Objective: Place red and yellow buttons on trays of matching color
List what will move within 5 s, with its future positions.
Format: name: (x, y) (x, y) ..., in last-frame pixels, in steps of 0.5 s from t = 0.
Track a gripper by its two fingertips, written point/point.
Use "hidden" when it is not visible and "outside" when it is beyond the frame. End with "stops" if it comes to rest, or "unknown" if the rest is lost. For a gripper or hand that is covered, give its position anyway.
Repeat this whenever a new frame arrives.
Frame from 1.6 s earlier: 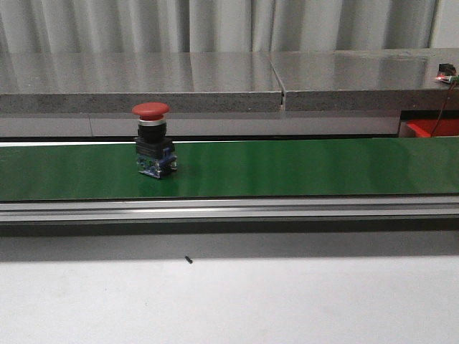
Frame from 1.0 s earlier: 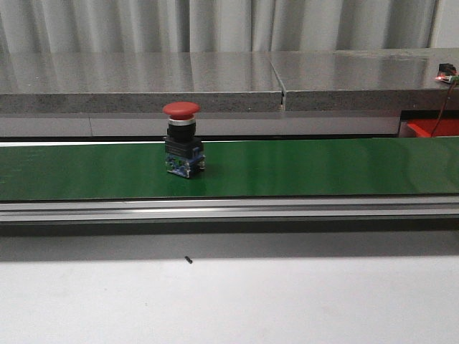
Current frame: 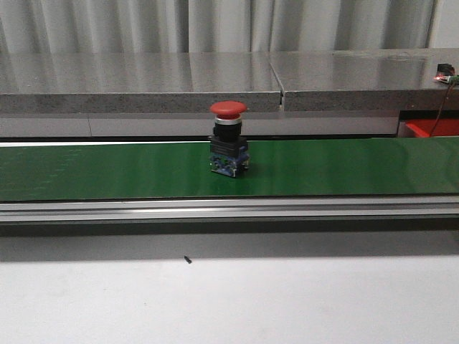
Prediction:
red mushroom push button: (229, 139) (254, 139) (280, 138) (303, 137) (325, 136) (338, 131) (433, 44) hidden hidden hidden (458, 125)
robot's right gripper: outside outside (414, 85)/(448, 84) (348, 119)/(372, 110) (324, 124)/(346, 118) (327, 115)/(345, 110) (426, 27)/(448, 25) outside outside outside (458, 119)/outside

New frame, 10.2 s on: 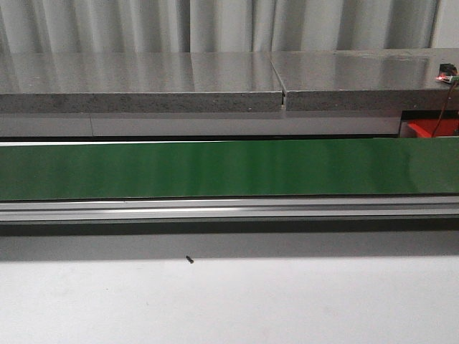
red push button with yellow tab: hidden hidden hidden hidden hidden hidden (3, 153) (21, 150) (38, 147) (57, 145) (83, 144)

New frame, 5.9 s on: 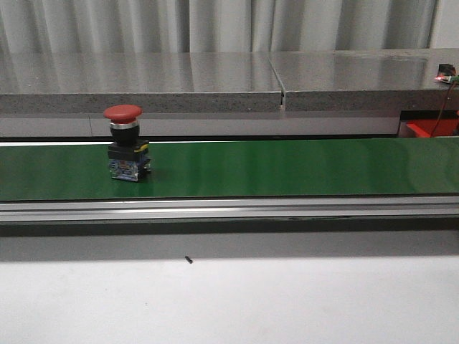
red push button with yellow tab: (127, 143) (154, 143) (180, 142) (202, 141) (252, 95) (377, 42) hidden hidden hidden hidden hidden
red push button with blue clip: hidden (0, 150) (4, 146) (19, 143) (43, 142) (68, 141) (93, 141) (120, 141) (146, 140) (171, 140) (194, 139)
robot's right gripper: outside (336, 20)/(336, 20) (202, 73)/(238, 77) (188, 125)/(220, 123) (210, 101)/(231, 101) (358, 20)/(378, 24) outside outside outside outside outside

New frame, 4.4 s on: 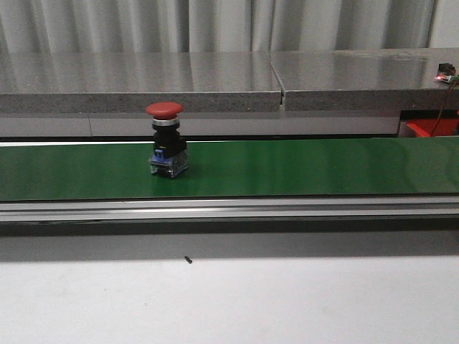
red push button with blue clip: (167, 140) (191, 139) (216, 139) (242, 138) (268, 138) (295, 137) (323, 137) (351, 136) (377, 134) (386, 102) hidden
robot's right gripper: outside outside outside outside outside (425, 9)/(451, 22) (410, 71)/(435, 78) (381, 111)/(409, 116) (371, 109)/(390, 112) (395, 61)/(412, 64) outside

